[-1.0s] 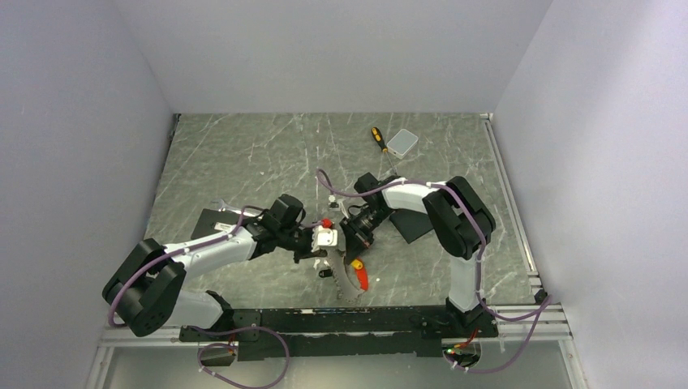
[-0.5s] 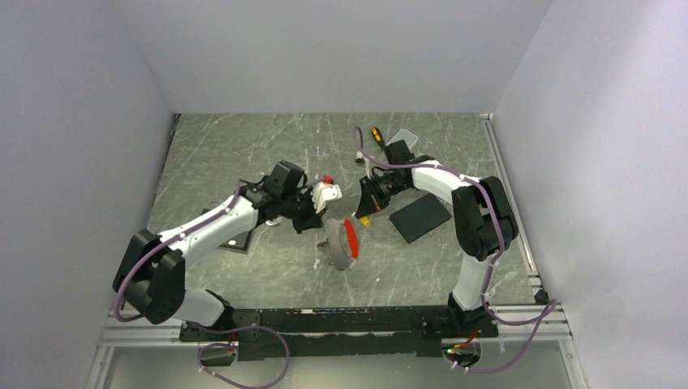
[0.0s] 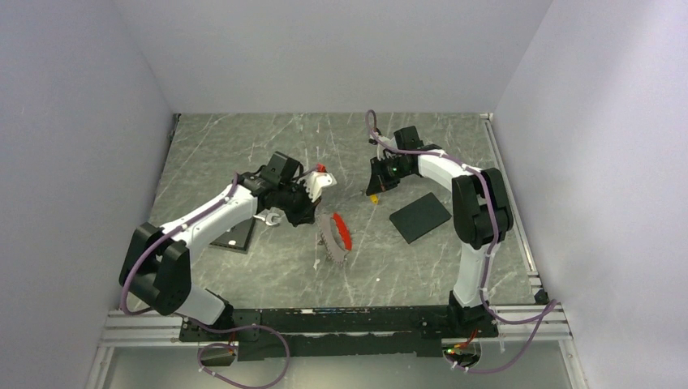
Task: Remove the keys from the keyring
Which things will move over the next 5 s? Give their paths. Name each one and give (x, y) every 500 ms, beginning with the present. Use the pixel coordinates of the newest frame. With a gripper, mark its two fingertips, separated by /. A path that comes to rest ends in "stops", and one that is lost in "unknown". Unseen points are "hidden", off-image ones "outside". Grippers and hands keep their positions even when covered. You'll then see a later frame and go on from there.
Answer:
metal keyring holder with red handle: (334, 236) (334, 237) (333, 233) (334, 235) (332, 233) (338, 207) (351, 147) hidden hidden hidden (315, 226)
black-headed key: (320, 242) (320, 241) (321, 233) (325, 220) hidden hidden hidden hidden hidden (304, 198) hidden
robot's left gripper: (314, 221)/(314, 221) (309, 222)/(309, 222) (311, 219)/(311, 219) (314, 217)/(314, 217) (311, 217)/(311, 217) (294, 192)/(306, 204) (251, 167)/(275, 175) (241, 166)/(265, 170) (240, 164)/(264, 167) (226, 154)/(252, 156) (227, 156)/(252, 157)
robot's right gripper: (367, 194)/(367, 194) (369, 201)/(377, 199) (355, 204)/(362, 198) (338, 229)/(342, 224) (338, 231)/(338, 230) (348, 199)/(348, 199) (350, 146)/(350, 146) (342, 172)/(342, 171) (326, 190)/(326, 189) (317, 213)/(317, 213) (307, 253)/(309, 230)

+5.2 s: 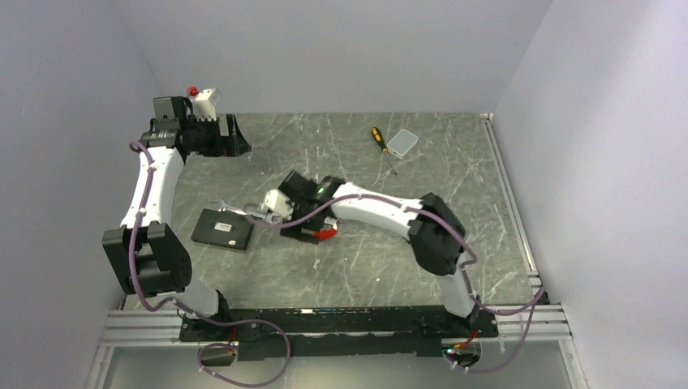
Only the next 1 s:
robot's left gripper: (225, 148)/(250, 148) (219, 131)/(245, 131) (226, 178)/(250, 177)
robot's right gripper: (309, 239)/(315, 214) (371, 158)/(393, 141) (425, 177)/(447, 175)

